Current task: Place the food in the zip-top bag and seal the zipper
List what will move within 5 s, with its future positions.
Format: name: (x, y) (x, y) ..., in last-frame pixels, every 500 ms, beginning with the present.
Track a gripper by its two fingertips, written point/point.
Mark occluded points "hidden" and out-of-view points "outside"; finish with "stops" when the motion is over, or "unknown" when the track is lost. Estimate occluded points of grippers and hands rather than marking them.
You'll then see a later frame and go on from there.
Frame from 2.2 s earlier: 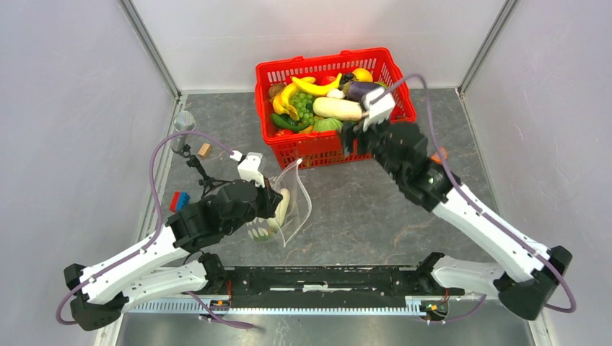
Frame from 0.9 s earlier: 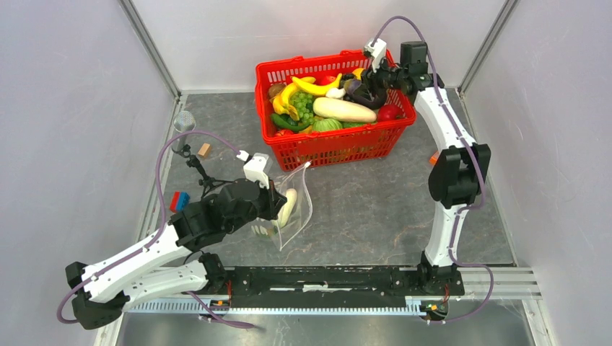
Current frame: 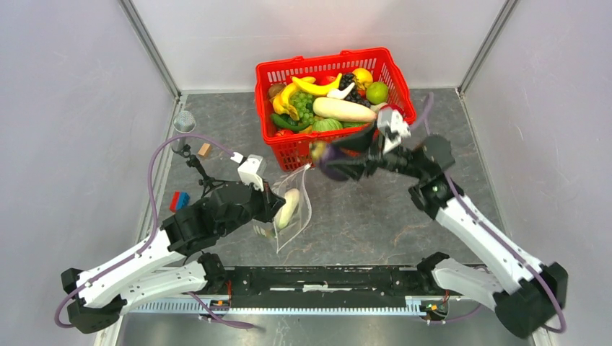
purple eggplant: (330, 161) (303, 197) (293, 211) (298, 201) (293, 215) stops
white radish with green leaves: (343, 110) (343, 110) (343, 110) (343, 110) (343, 110) (343, 110) (343, 110) (343, 110) (342, 109) (335, 99) (334, 95)
pale green-white vegetable: (287, 209) (281, 218) (286, 226) (278, 233) (266, 236) (265, 229) stops
robot's right gripper: (327, 158)/(331, 142) (301, 216)/(298, 195) (286, 224)/(280, 205) (295, 208)/(290, 191) (300, 202)/(298, 194) (316, 183)/(325, 158) (329, 94)/(348, 77) (328, 116)/(338, 98) (331, 114)/(339, 101) (329, 100)/(340, 88) (334, 99)/(345, 91)

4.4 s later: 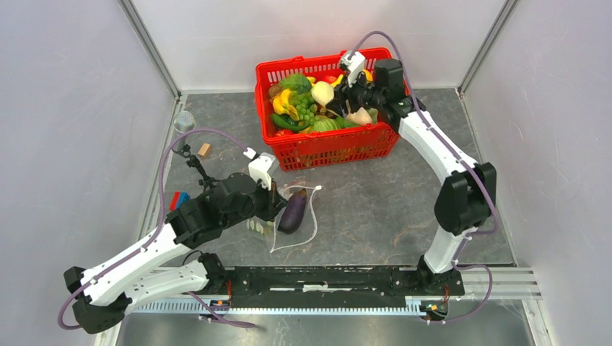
red apple: hidden hidden hidden hidden (389, 113) (389, 113) hidden hidden (377, 111) (336, 115) (307, 123)
robot's right gripper: (329, 104)/(340, 92) (334, 99)/(345, 91) (335, 102)/(345, 89) (332, 99)/(341, 83) (330, 100)/(347, 83) (368, 97)/(392, 86) (378, 115)/(403, 105) (378, 116)/(398, 107) (377, 105)/(398, 98) (357, 126)/(364, 121) (335, 131)/(351, 119)

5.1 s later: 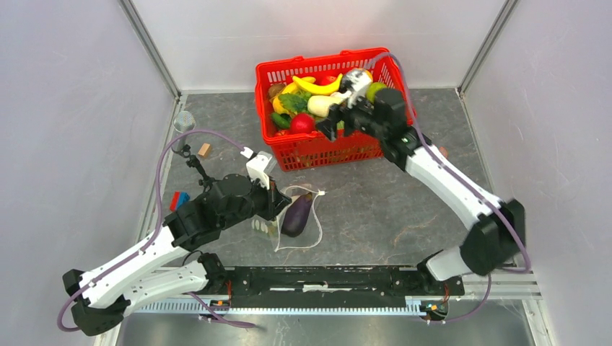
red apple: (302, 125) (303, 125) (304, 124) (305, 124) (314, 126) (333, 132) (336, 134) (326, 158) (316, 182) (306, 203) (300, 209)
white radish with green leaves: (331, 107) (331, 107) (331, 107) (331, 107) (334, 109) (341, 114) stops
red plastic basket of produce: (335, 107) (335, 107) (335, 107) (335, 108) (337, 110) (342, 114) stops
robot's right gripper: (316, 124)/(333, 111) (287, 124)/(307, 112) (293, 123)/(315, 110) (293, 126)/(314, 111) (302, 126)/(313, 118) (325, 133)/(340, 124) (326, 120)/(341, 112) (327, 111)/(342, 103) (318, 141)/(329, 127) (296, 206)/(301, 188) (285, 217)/(289, 198)

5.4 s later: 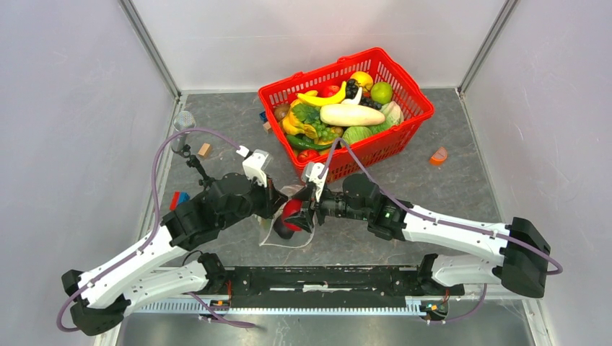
purple eggplant: (288, 221) (293, 215) (292, 215) (294, 215) (300, 216) (294, 216) (284, 215) (284, 212) (287, 206) stops
red apple: (295, 214) (285, 229) (283, 228) (284, 227) (287, 231) (280, 238) (272, 244) (271, 243) (272, 236) stops
pale green-white vegetable: (276, 212) (286, 207) (289, 206) (290, 205) hidden hidden hidden hidden hidden hidden hidden
robot's left gripper: (287, 197)/(287, 197) (285, 191)/(285, 191) (290, 192)/(290, 192) (291, 191)/(291, 191) (284, 191)/(284, 191) (270, 191)/(270, 191) (271, 213)/(271, 213) (272, 210)/(272, 210) (275, 196)/(275, 196) stops
robot's right gripper: (285, 217)/(292, 197) (290, 209)/(301, 182) (313, 189)/(330, 164) (311, 222)/(325, 208) (310, 222)/(310, 222) (302, 207)/(302, 207) (288, 215)/(288, 215) (305, 205)/(314, 195) (337, 130)/(360, 119) (361, 94)/(384, 88) (348, 84)/(363, 80)

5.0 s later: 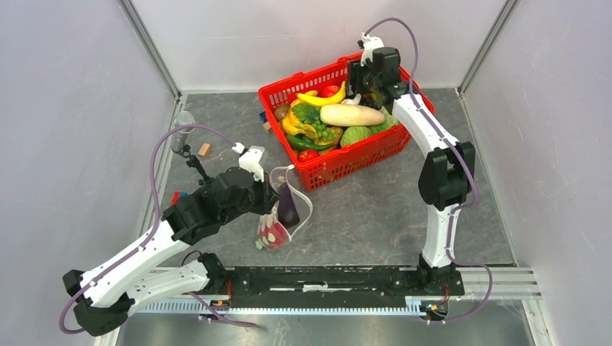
white garlic bulb: (352, 99) (352, 100) (357, 98) (363, 99) (361, 104) (333, 135) (330, 143) (329, 144) (329, 144) (332, 144) (315, 178)
dark grape bunch: (361, 96) (361, 96) (360, 87) (359, 80) (352, 83) (321, 118) (318, 129) (318, 134) stops
robot's right gripper: (348, 84)/(363, 81) (348, 87)/(358, 85) (354, 80)/(354, 80) (366, 63)/(366, 63) (353, 72)/(353, 72) (314, 113)/(314, 113) (307, 134)/(316, 121) (324, 130)/(335, 119) (323, 139)/(326, 136) (336, 124)/(337, 123) (311, 173)/(311, 172)

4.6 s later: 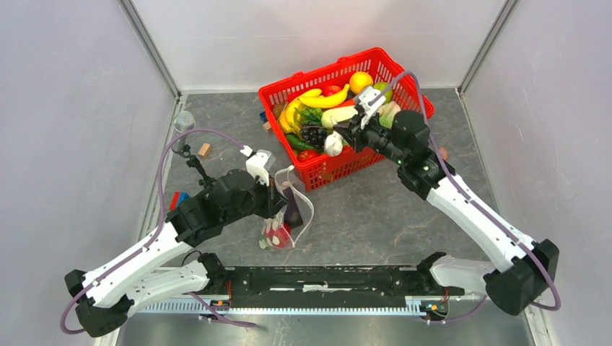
white garlic bulb: (334, 143) (308, 191) (295, 214) (287, 222) (286, 223) (286, 225) (286, 225) (287, 224) (289, 224) (291, 223) (287, 226)
dark grape bunch: (319, 137) (322, 137) (322, 137) (322, 137) (322, 137) (322, 137) (324, 134) (327, 114) (300, 161) (287, 191) (289, 206)
robot's left gripper: (287, 200)/(287, 200) (290, 199)/(290, 199) (281, 198)/(281, 198) (271, 198)/(271, 198) (272, 200)/(272, 200) (273, 201)/(273, 201) (274, 201)/(274, 201) stops
robot's right gripper: (335, 125)/(335, 125) (303, 183)/(303, 183) (289, 202)/(293, 191) (295, 178)/(310, 157) (305, 122)/(326, 105) (303, 141)/(319, 125) (319, 128)/(319, 127) (325, 110)/(326, 109) (302, 157)/(302, 156) (285, 191)/(286, 190) (286, 204)/(293, 182)

